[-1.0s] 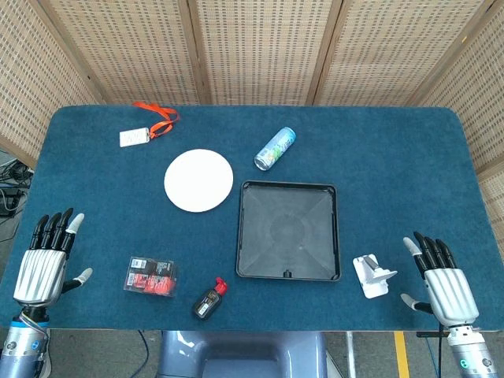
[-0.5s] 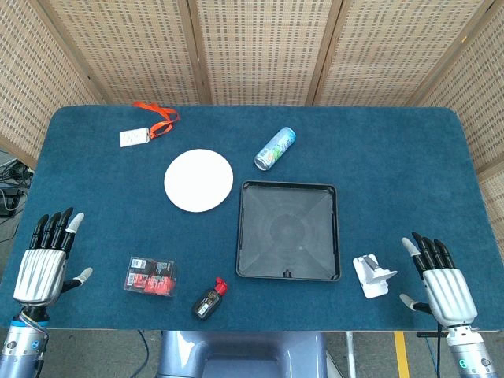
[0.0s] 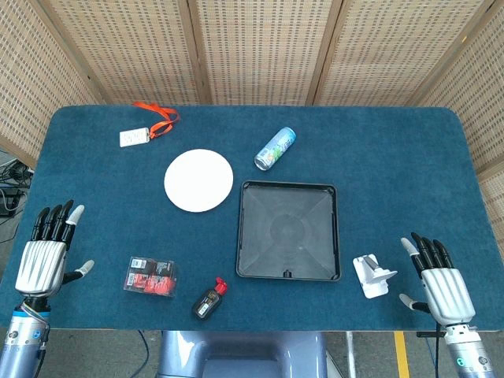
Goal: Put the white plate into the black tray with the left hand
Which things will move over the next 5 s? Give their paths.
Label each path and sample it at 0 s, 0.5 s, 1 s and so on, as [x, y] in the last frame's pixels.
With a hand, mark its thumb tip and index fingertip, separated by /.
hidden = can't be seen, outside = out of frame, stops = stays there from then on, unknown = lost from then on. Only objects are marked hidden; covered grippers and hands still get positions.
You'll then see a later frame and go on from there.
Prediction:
white plate: [198, 180] [198, 180] [198, 180] [198, 180] [198, 180] [198, 180] [199, 180] [199, 180] [202, 176] [205, 172] [224, 161]
left robot hand: [92, 262]/[82, 206] [116, 216]/[117, 180] [143, 209]/[146, 185] [155, 212]/[159, 191] [162, 212]/[166, 192] [172, 211]/[177, 191] [177, 211]/[182, 192] [182, 208]/[187, 193] [187, 204]/[191, 195] [190, 194]/[192, 187] [204, 176]/[206, 170]

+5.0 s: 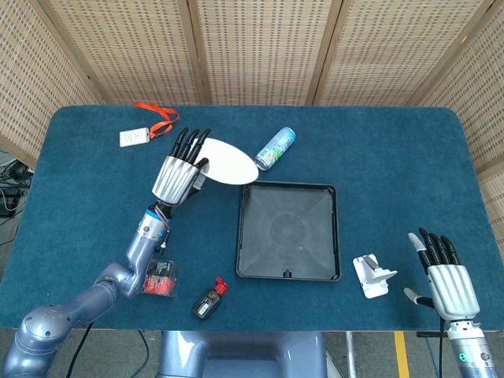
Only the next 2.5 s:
white plate: [224, 161] [268, 188] [288, 220] [293, 225] stops
left robot hand: [204, 176]/[206, 170] [244, 200]/[248, 194] [269, 228]/[275, 222] [265, 243]/[291, 210] [241, 235]/[263, 191] [214, 229]/[228, 180]

